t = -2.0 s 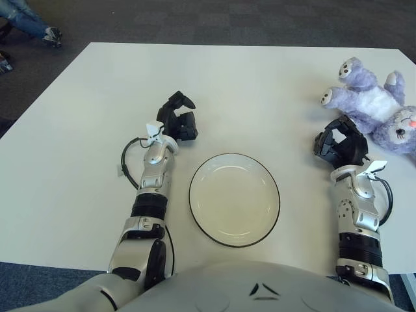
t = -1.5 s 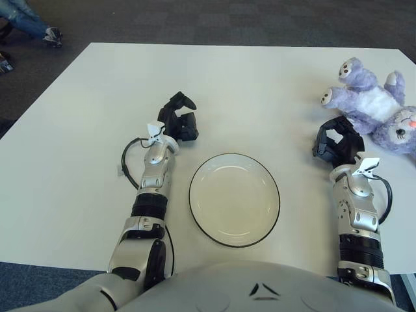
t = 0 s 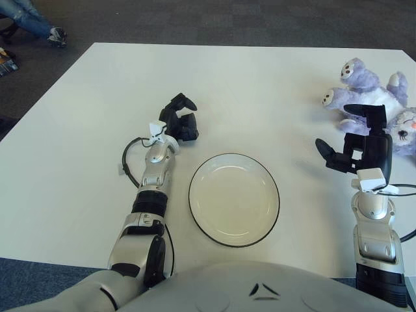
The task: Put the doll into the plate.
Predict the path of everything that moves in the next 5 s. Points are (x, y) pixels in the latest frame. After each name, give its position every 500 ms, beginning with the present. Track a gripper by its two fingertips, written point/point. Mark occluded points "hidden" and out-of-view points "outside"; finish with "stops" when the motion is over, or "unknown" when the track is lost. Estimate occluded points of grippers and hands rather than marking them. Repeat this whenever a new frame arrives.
right black gripper: (317, 139)/(344, 107) (330, 136)/(368, 99) (335, 134)/(379, 94) (338, 132)/(384, 92) (341, 133)/(389, 94) (344, 136)/(393, 99) (355, 138)/(404, 103) (372, 136)/(415, 103) (391, 139)/(415, 105) stops

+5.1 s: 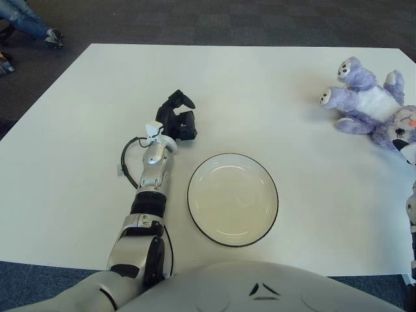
right black gripper: (393, 141)/(415, 105) (389, 138)/(415, 101) (387, 135)/(415, 96) (381, 131)/(410, 93) (375, 128)/(405, 91) (372, 127)/(402, 91) (371, 129)/(399, 96) (371, 132)/(399, 99) (370, 136)/(399, 103) (368, 139)/(398, 106) (368, 138)/(399, 107)

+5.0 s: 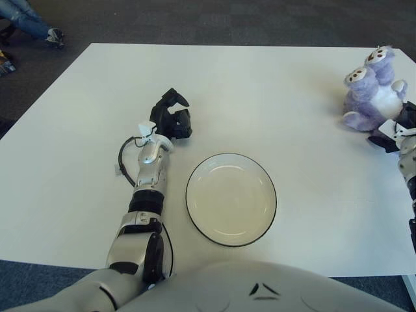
purple plush rabbit doll: (385, 103) (387, 102) (388, 102) (391, 101) (391, 99) (384, 97) (364, 93) (350, 83) (332, 84) (313, 84) (294, 95)
left black gripper: (187, 110)/(188, 106) (187, 109)/(188, 106) (187, 109)/(188, 106) (187, 109)/(188, 106) (187, 109)/(188, 106) (187, 110)/(189, 106) (189, 110)/(192, 107) (190, 110)/(193, 107) (191, 110)/(194, 107) stops
right black gripper: (368, 138)/(399, 107) (372, 136)/(402, 106) (371, 132)/(404, 107) (373, 129)/(407, 107) (374, 126)/(408, 106) (369, 124)/(402, 104) (351, 123)/(382, 97) (343, 118)/(369, 84) (332, 125)/(349, 85) (321, 132)/(329, 86) (305, 139)/(311, 97)

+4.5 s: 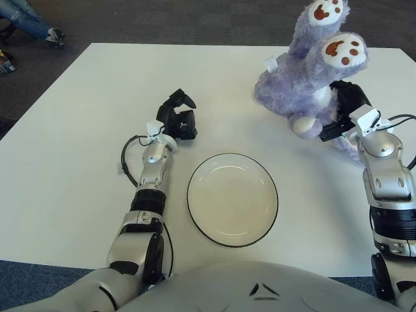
purple plush rabbit doll: (313, 84) (294, 95) (275, 106) (258, 118) (246, 129) (235, 139) (228, 148) (221, 157) (223, 163) (229, 170) (232, 175)
left black gripper: (192, 111)/(196, 108) (193, 110)/(197, 107) (194, 110)/(198, 107) (195, 110)/(199, 107) (195, 110)/(200, 107) (196, 110)/(201, 107) stops
right black gripper: (321, 132)/(329, 86) (305, 139)/(311, 97) (289, 146)/(292, 108) (276, 154)/(277, 118) (268, 162)/(266, 124) (263, 167)/(257, 126) (261, 170)/(248, 127) (259, 174)/(239, 127) (262, 176)/(231, 129) (267, 180)/(229, 137) (268, 182)/(231, 143)

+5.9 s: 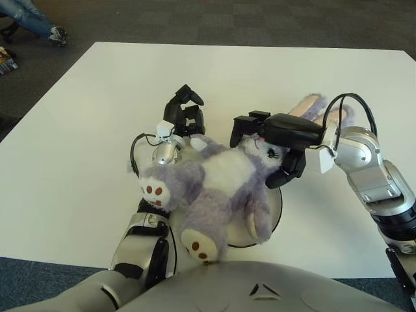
right black gripper: (267, 185)/(232, 146) (272, 187)/(229, 146) (283, 188)/(231, 145) (296, 178)/(241, 131) (304, 153)/(257, 97) (312, 128)/(291, 70) (322, 109)/(322, 61) (330, 94)/(339, 62) (349, 84)/(358, 72) (356, 87)/(361, 85) (347, 96)/(350, 95)

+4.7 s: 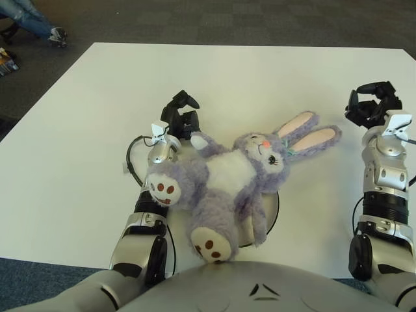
right black gripper: (354, 90)/(357, 90) (343, 100)/(346, 98) (333, 109)/(335, 107) (324, 117)/(326, 113) (322, 120)/(323, 115) (319, 122)/(320, 116) (317, 122)/(319, 116) (318, 121)/(318, 116) (317, 119)/(318, 116) (317, 116)/(318, 114) (319, 111)/(321, 109)

